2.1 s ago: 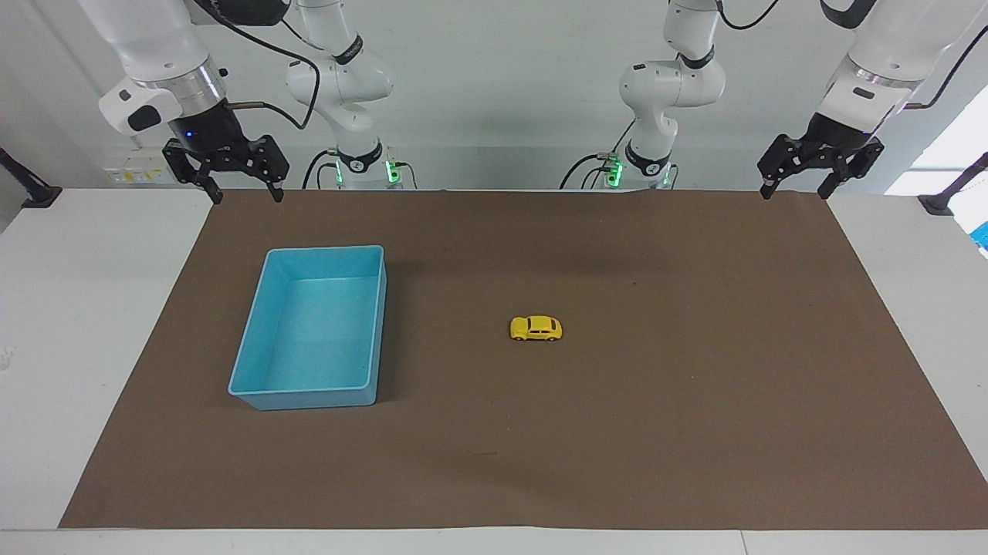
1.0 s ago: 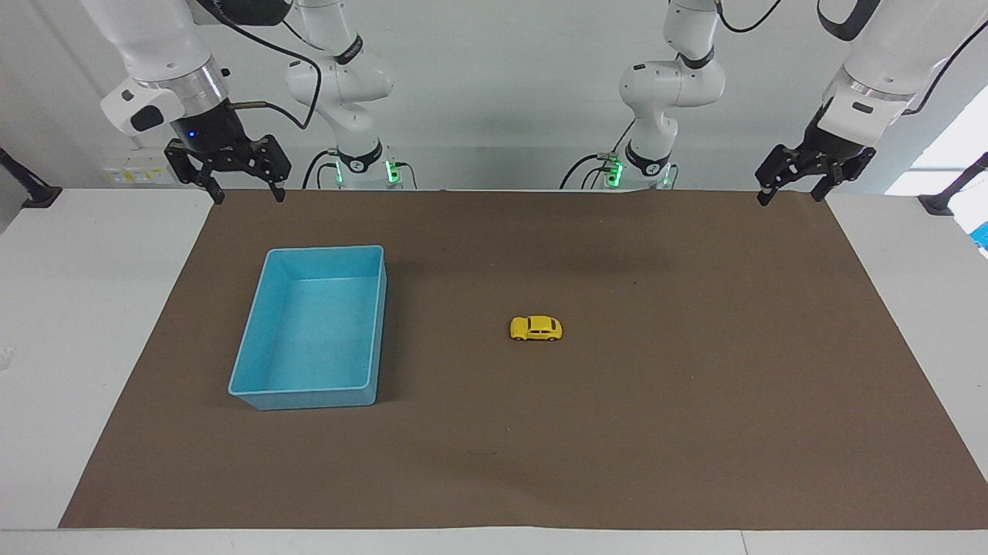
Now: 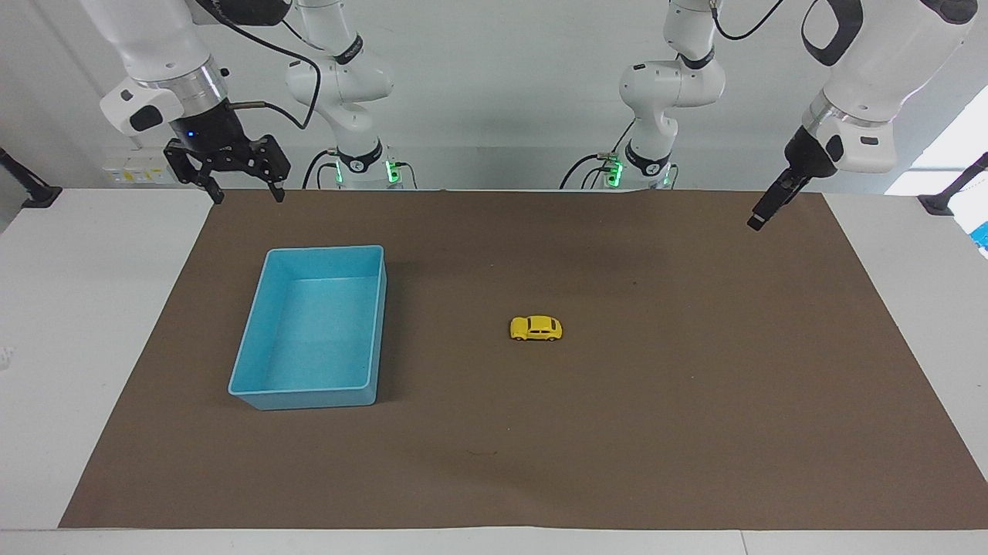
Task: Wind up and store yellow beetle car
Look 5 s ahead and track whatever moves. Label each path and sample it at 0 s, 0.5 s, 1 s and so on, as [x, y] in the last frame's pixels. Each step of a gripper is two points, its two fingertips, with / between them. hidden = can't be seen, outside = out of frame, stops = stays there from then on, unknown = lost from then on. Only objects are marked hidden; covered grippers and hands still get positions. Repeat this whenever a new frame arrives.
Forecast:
yellow beetle toy car: [536, 328] [536, 328] [536, 328] [536, 328] [536, 328] [536, 328] [536, 328] [536, 328] [537, 328] [540, 328] [562, 330]
robot's left gripper: [757, 225]/[782, 200] [740, 243]/[747, 209] [723, 268]/[711, 229] [657, 296]/[649, 257] [597, 335]/[588, 296] [556, 338]/[551, 301] [539, 340]/[536, 303] [541, 343]/[536, 306] [540, 338]/[538, 319] [543, 338]/[540, 320] [566, 339]/[563, 322]

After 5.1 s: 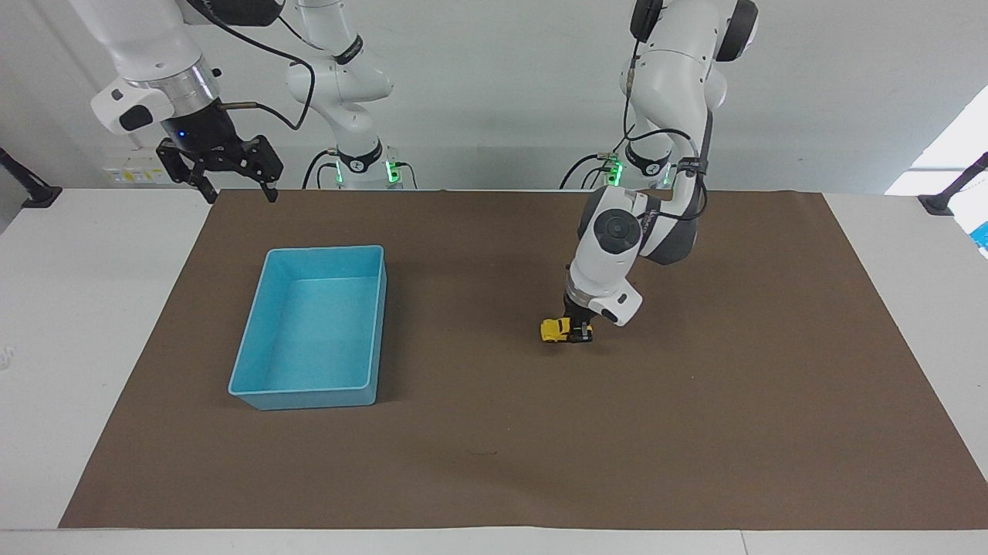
yellow beetle toy car: [567, 330] [585, 331] [534, 331] [465, 331] [413, 331] stops
robot's left gripper: [573, 340]/[570, 322] [592, 342]/[588, 324] [620, 355]/[612, 317] [628, 352]/[619, 313] [640, 355]/[630, 315] [692, 336]/[684, 298] [701, 313]/[714, 281] [696, 291]/[734, 273] [722, 269]/[768, 262] [762, 247]/[811, 244] [773, 199]/[826, 199]
robot's right gripper: [214, 199]/[271, 198] [214, 199]/[271, 198] [214, 199]/[271, 198] [215, 199]/[271, 198] [215, 199]/[271, 198] [217, 199]/[274, 198] [222, 200]/[281, 195] [262, 206]/[318, 186] [283, 209]/[329, 178] [296, 208]/[331, 173] [335, 216]/[357, 178]

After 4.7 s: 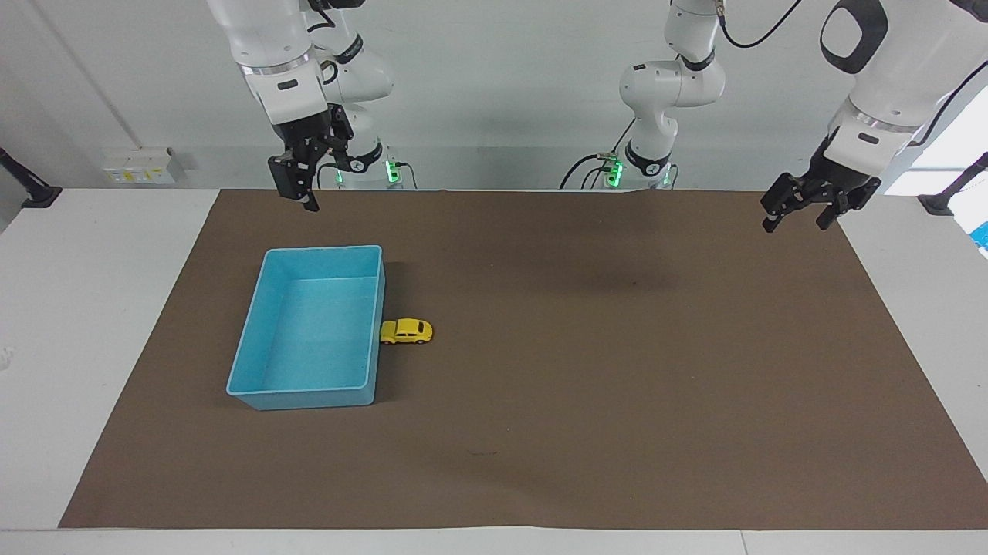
robot's left gripper: [772, 227]/[822, 223] [775, 191]/[830, 192] stops
robot's right gripper: [314, 208]/[344, 171] [348, 223]/[365, 184] [371, 246]/[379, 205] [379, 262]/[386, 221] [389, 278]/[393, 237] [390, 288]/[393, 247] [393, 299]/[396, 259] [396, 309]/[398, 271] [396, 318]/[398, 281] [402, 335]/[403, 299] [406, 342]/[407, 306]

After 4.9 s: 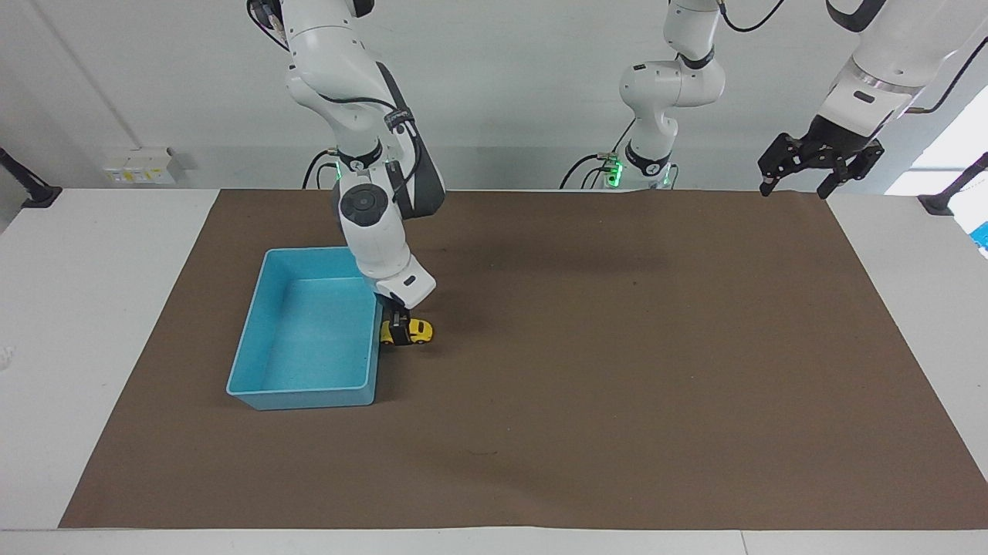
yellow beetle toy car: [406, 331] [406, 331] [406, 330] [407, 328] [414, 327] [419, 324] [418, 314] [409, 304] [386, 302] [363, 304] [346, 304]
robot's right gripper: [406, 343]/[407, 306] [407, 342]/[407, 307] [408, 344]/[408, 312] [410, 340]/[410, 322] [417, 338]/[417, 320] [423, 335]/[423, 316] [421, 327]/[421, 308] [414, 314]/[414, 294] [387, 316]/[388, 295] [366, 316]/[366, 295] [348, 317]/[349, 296]

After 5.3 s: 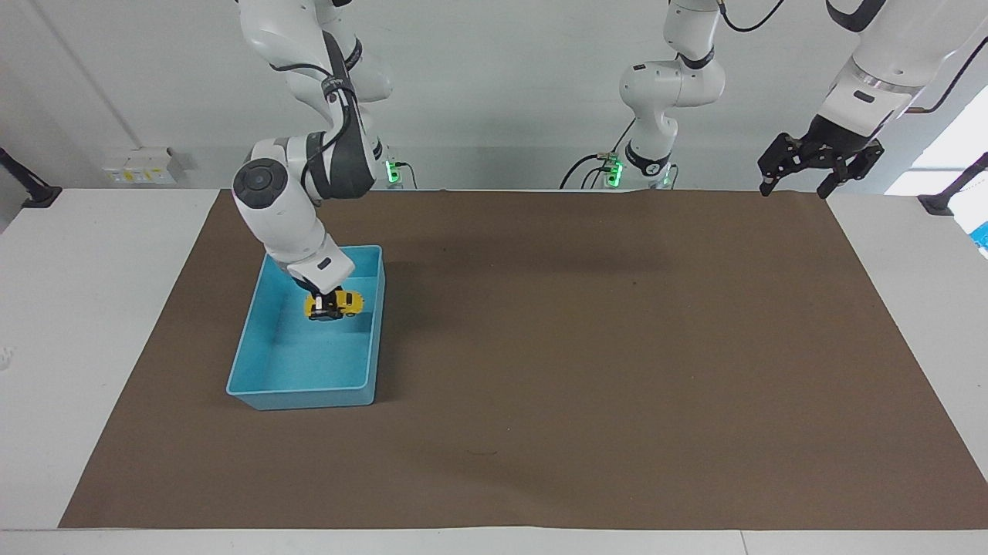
yellow beetle toy car: [333, 305] [323, 310] [317, 312] [313, 316] [315, 321] [320, 325] stops
robot's right gripper: [336, 316]/[338, 296] [325, 321]/[327, 301] [320, 324]/[322, 305] [312, 327]/[315, 308] [317, 332]/[320, 313] [322, 337]/[324, 319] [323, 337]/[325, 319] [323, 338]/[325, 319] [322, 343]/[326, 308] [318, 342]/[323, 306] [308, 334]/[314, 296]

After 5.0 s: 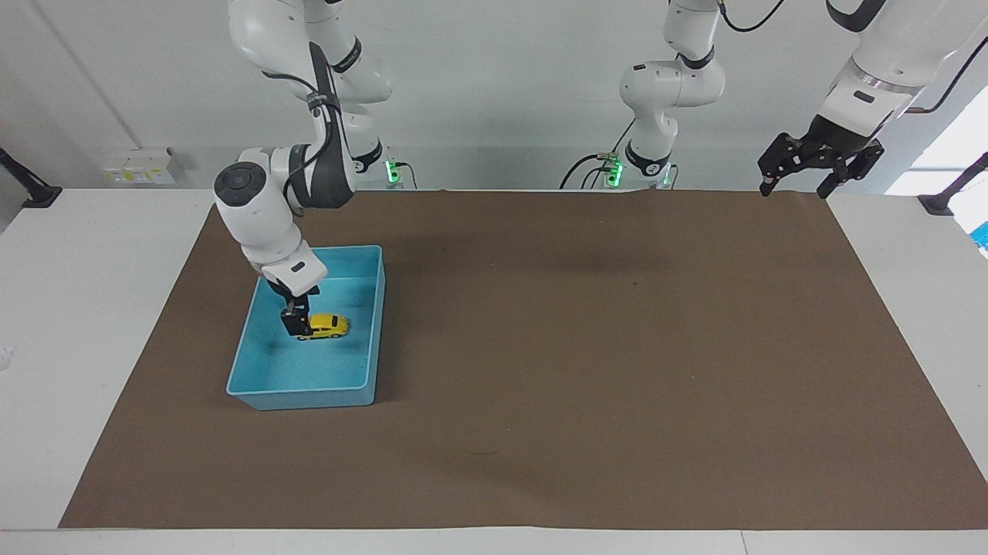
robot's right gripper: [308, 333]/[314, 296] [301, 328]/[309, 290] [299, 326]/[308, 287] [279, 301]/[294, 262] [271, 287]/[296, 249] [261, 260]/[299, 225] [257, 240]/[304, 210] [246, 217]/[303, 201] [243, 206]/[300, 203] [232, 204]/[289, 204] [231, 204]/[288, 204]

